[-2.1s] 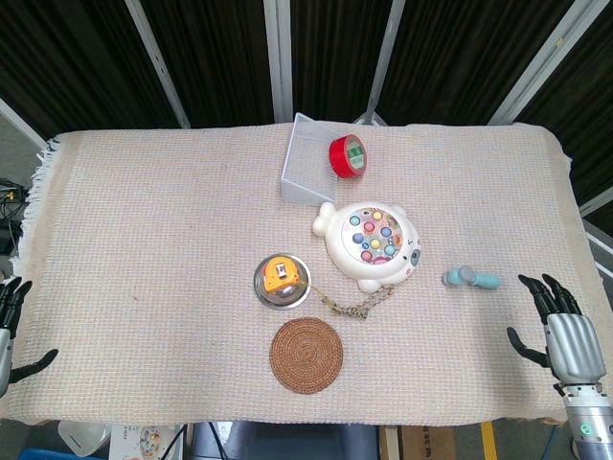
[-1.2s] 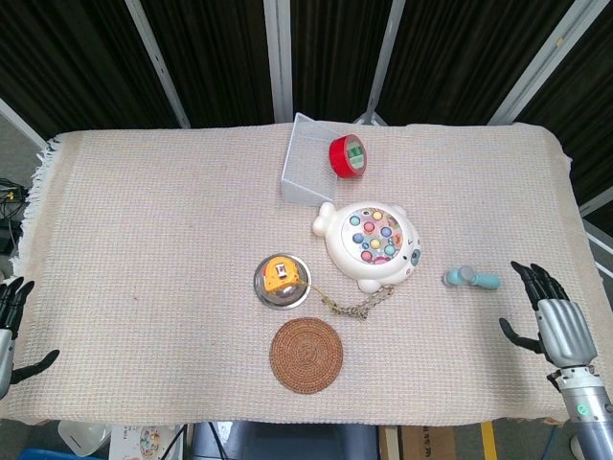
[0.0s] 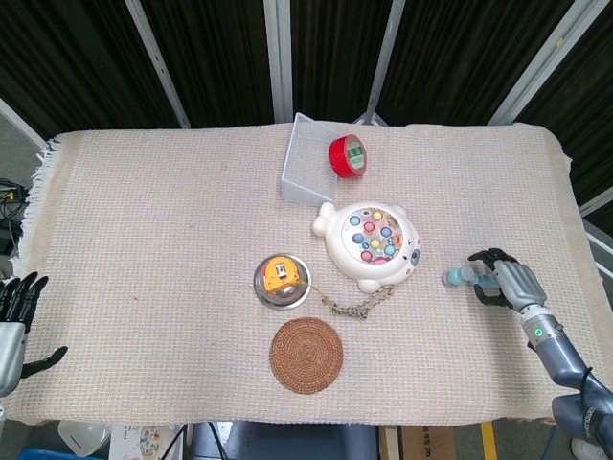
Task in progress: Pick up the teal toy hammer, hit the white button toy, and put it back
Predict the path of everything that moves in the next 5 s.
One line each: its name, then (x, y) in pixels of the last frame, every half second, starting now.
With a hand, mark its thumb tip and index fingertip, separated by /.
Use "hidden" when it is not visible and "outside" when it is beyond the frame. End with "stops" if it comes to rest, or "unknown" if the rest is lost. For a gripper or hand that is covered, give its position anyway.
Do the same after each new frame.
teal toy hammer: (470, 278) (470, 278) (470, 278) (470, 278) (471, 278) (471, 279) (471, 279) (472, 280) (471, 265) (449, 246) (419, 239)
left robot hand: (66, 348)/(47, 277) (67, 348)/(49, 277) (68, 349)/(50, 278) (69, 349)/(51, 278) (68, 349)/(51, 279) (69, 350)/(52, 280) (70, 351)/(53, 281) (71, 350)/(53, 280) (71, 348)/(54, 278) (74, 345)/(58, 275) (77, 341)/(64, 271)
right robot hand: (476, 286)/(468, 259) (476, 287)/(470, 267) (472, 286)/(469, 267) (469, 285)/(466, 267) (469, 283)/(467, 267) (470, 282)/(467, 267) (470, 282)/(468, 267) (472, 283)/(469, 268) (471, 271)/(471, 254) (450, 252)/(448, 235) (423, 243)/(417, 227)

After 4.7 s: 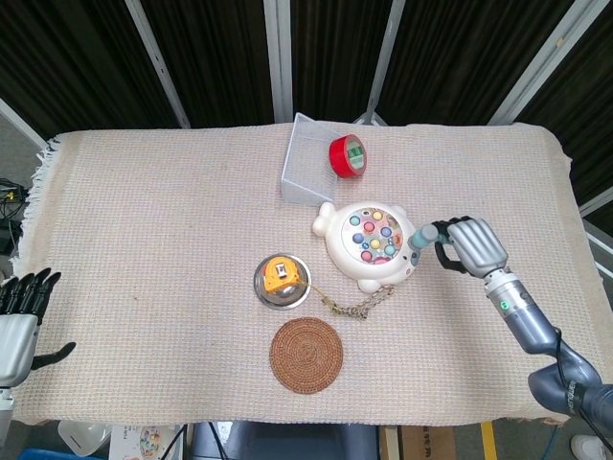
teal toy hammer: (435, 238) (408, 241) (405, 243) (398, 241) (389, 238) (399, 233) (433, 243) (455, 254) (467, 261) (470, 266) (470, 269)
right robot hand: (438, 243)/(434, 226) (414, 243)/(405, 227) (408, 246)/(400, 231) (400, 245)/(392, 229) (392, 242)/(383, 226) (401, 238)/(392, 222) (434, 248)/(428, 231) (455, 260)/(450, 243) (466, 268)/(462, 252) (470, 277)/(464, 257) (473, 283)/(461, 259)

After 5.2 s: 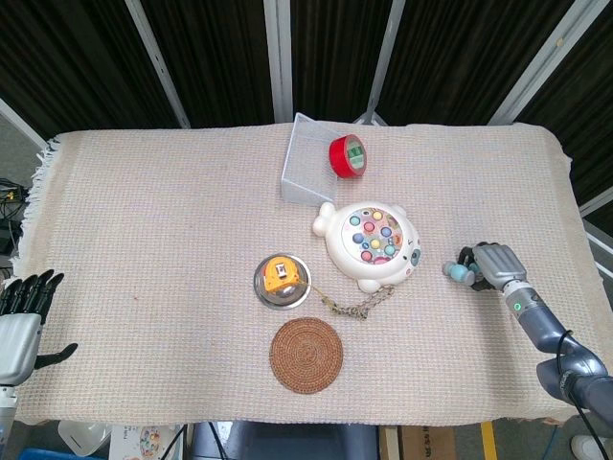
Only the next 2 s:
left robot hand: (77, 344)/(63, 274) (78, 345)/(63, 275) (77, 345)/(62, 275) (73, 343)/(54, 274) (68, 343)/(45, 274)
right robot hand: (474, 285)/(460, 259) (466, 271)/(459, 250) (465, 269)/(455, 240) (474, 271)/(468, 224) (489, 272)/(491, 219)

